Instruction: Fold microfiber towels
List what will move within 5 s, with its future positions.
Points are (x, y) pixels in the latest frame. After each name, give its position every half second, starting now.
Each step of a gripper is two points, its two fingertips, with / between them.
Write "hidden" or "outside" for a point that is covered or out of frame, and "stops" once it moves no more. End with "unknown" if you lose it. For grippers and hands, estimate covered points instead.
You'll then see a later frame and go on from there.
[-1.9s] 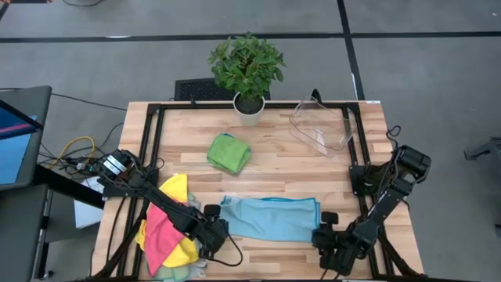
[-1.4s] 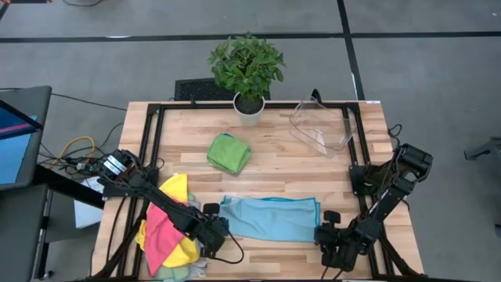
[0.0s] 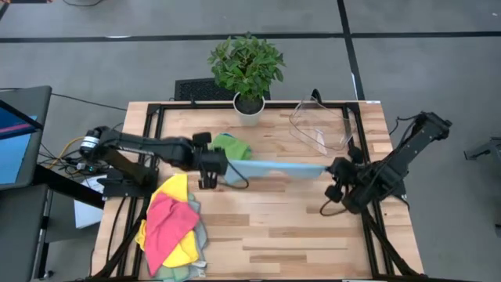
light blue microfiber towel: (272, 170) (269, 191) (268, 205) (269, 211) (268, 215) (257, 214) (253, 214) stops
robot's left gripper: (212, 161)/(212, 161) (212, 182)/(212, 182) (215, 223)/(215, 223) (216, 220)/(216, 228) (226, 213)/(227, 222) (225, 213)/(227, 222) (222, 216)/(224, 226) (220, 215)/(222, 224) (223, 218)/(227, 227) (225, 212)/(230, 219) (224, 209)/(229, 215)
robot's right gripper: (327, 169)/(327, 168) (319, 188)/(319, 188) (317, 226)/(317, 225) (316, 236)/(317, 236) (306, 236)/(306, 236) (275, 231)/(275, 231) (262, 236)/(262, 234) (257, 230)/(256, 220) (261, 220)/(260, 209) (258, 208)/(258, 198) (257, 209)/(257, 201)

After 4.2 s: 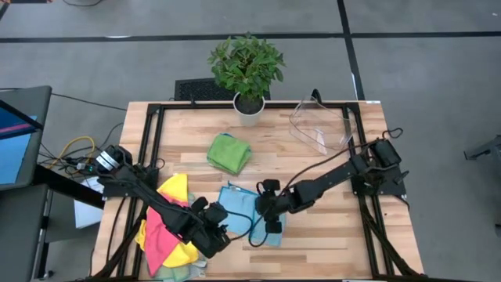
robot's left gripper: (222, 217)/(227, 225) (225, 210)/(230, 217) (224, 207)/(229, 214) (224, 207)/(230, 213) (223, 209)/(228, 216) (211, 213)/(218, 217) (208, 214)/(219, 219) (214, 218)/(221, 221) (219, 218)/(219, 218) (219, 218)/(220, 218) (223, 219)/(223, 219)
robot's right gripper: (259, 214)/(259, 203) (257, 208)/(257, 198) (257, 206)/(256, 201) (260, 202)/(260, 198) (261, 203)/(261, 196) (259, 205)/(261, 194) (259, 212)/(260, 202) (260, 216)/(262, 206) (266, 226)/(267, 217) (259, 231)/(260, 225) (256, 229)/(257, 227)

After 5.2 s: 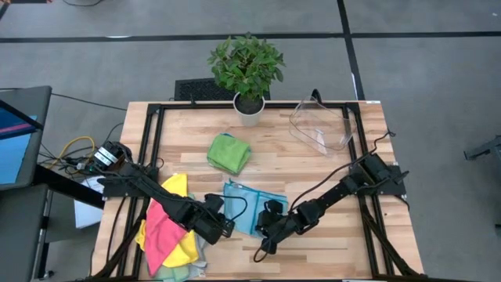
light blue microfiber towel: (254, 211) (264, 214) (265, 214) (266, 215) (268, 215) (268, 217) (268, 218) (268, 221) stops
robot's left gripper: (226, 219)/(227, 219) (245, 226)/(245, 226) (253, 218)/(253, 218) (257, 216)/(257, 216) (263, 223)/(263, 223) (265, 234)/(265, 234) (266, 242)/(266, 242) (266, 234)/(270, 238) (266, 221)/(270, 225) (257, 220)/(262, 225) (256, 223)/(261, 228)
robot's right gripper: (256, 229)/(256, 226) (255, 229)/(255, 227) (259, 226)/(260, 223) (270, 234)/(271, 232) (275, 237)/(276, 234) (267, 238)/(268, 235) (267, 238)/(268, 235) (268, 239)/(268, 237) (276, 244)/(277, 241) (275, 232)/(276, 230) (285, 227)/(286, 225)

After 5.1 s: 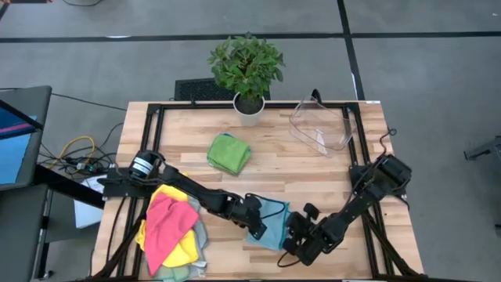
light blue microfiber towel: (268, 223) (268, 223) (269, 224) (269, 224) (262, 226) (260, 226) (260, 226) (261, 226) (262, 221) (259, 216) (256, 214)
robot's left gripper: (256, 224)/(261, 228) (260, 219)/(264, 225) (252, 229)/(257, 236) (253, 236)/(255, 239) (240, 220)/(240, 220) (229, 225)/(231, 228) (236, 241)/(247, 242) (239, 236)/(248, 238) (240, 233)/(240, 234) (236, 201)/(236, 201) (227, 209)/(238, 211)
robot's right gripper: (286, 225)/(287, 222) (285, 228)/(288, 222) (264, 216)/(265, 209) (269, 207)/(269, 206) (268, 206)/(268, 203) (282, 217)/(283, 209) (275, 207)/(279, 197) (274, 204)/(277, 195) (276, 202)/(280, 194) (273, 198)/(278, 189) (277, 209)/(284, 202)

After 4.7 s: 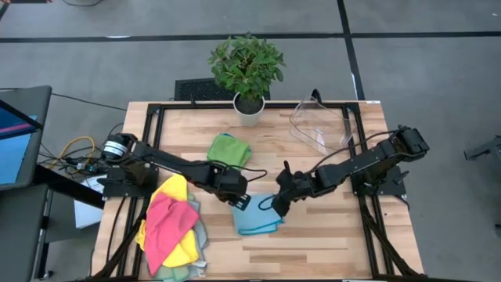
light blue microfiber towel: (257, 214) (256, 214) (256, 214) (257, 214) (257, 214) (258, 213) (255, 206) (245, 181) (232, 156) (228, 155) (227, 153)
robot's left gripper: (234, 200)/(237, 202) (229, 211)/(240, 213) (233, 211)/(244, 211) (229, 213)/(241, 212) (238, 223)/(249, 221) (240, 216)/(247, 214) (246, 214)/(246, 214) (235, 177)/(235, 177) (221, 144)/(221, 144) (218, 148)/(219, 148) (217, 138)/(221, 140)
robot's right gripper: (273, 201)/(280, 192) (277, 209)/(284, 201) (277, 208)/(284, 201) (275, 210)/(285, 201) (273, 208)/(283, 200) (271, 210)/(278, 204) (273, 203)/(273, 202) (256, 178)/(256, 177) (244, 154)/(245, 154) (239, 159)/(240, 158) (237, 155)/(245, 149)

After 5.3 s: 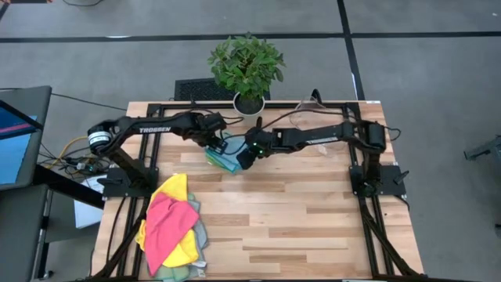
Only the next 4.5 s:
robot's left gripper: (208, 142)/(214, 145) (205, 126)/(212, 128) (217, 151)/(218, 151) (209, 157)/(209, 157) (215, 148)/(215, 148) (185, 192)/(190, 196) (162, 243)/(170, 250) (152, 259)/(161, 267) (156, 266)/(165, 273) (148, 266)/(155, 271)
robot's right gripper: (241, 156)/(249, 150) (233, 147)/(241, 141) (237, 149)/(244, 143) (235, 148)/(242, 142) (237, 144)/(244, 137) (246, 162)/(251, 153) (254, 185)/(257, 174) (254, 185)/(257, 175) (254, 185)/(258, 175) (256, 191)/(259, 180)

